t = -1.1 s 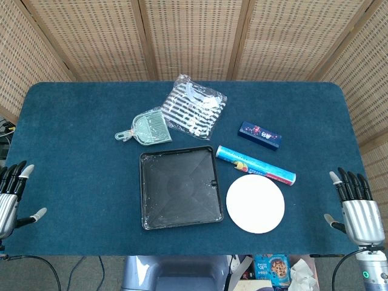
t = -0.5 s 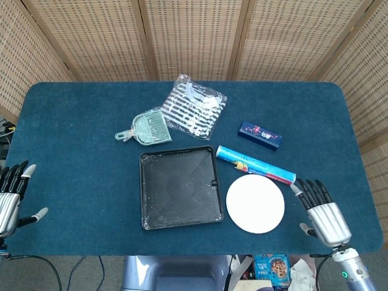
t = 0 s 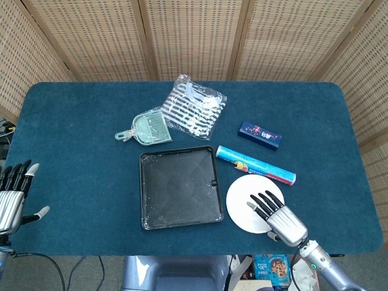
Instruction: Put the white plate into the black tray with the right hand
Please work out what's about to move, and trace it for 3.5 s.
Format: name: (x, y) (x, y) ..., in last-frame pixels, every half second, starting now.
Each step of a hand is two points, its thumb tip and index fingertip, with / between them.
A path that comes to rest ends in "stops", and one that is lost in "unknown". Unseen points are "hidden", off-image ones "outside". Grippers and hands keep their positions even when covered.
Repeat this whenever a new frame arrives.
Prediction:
white round plate: (255, 204) (255, 203) (253, 199) (252, 193) (254, 189) (219, 176) (181, 174) (168, 182)
left robot hand: (48, 207)/(38, 164) (50, 207)/(40, 165) (50, 207)/(41, 164) (50, 207)/(40, 164) (49, 207)/(39, 164) (48, 205)/(38, 162) (45, 201)/(34, 158) (44, 198)/(31, 157)
right robot hand: (269, 233)/(248, 203) (266, 231)/(246, 205) (265, 220)/(253, 201) (266, 211)/(261, 200) (269, 205)/(264, 195) (231, 188)/(227, 180) (187, 182)/(182, 176) (168, 186)/(157, 178)

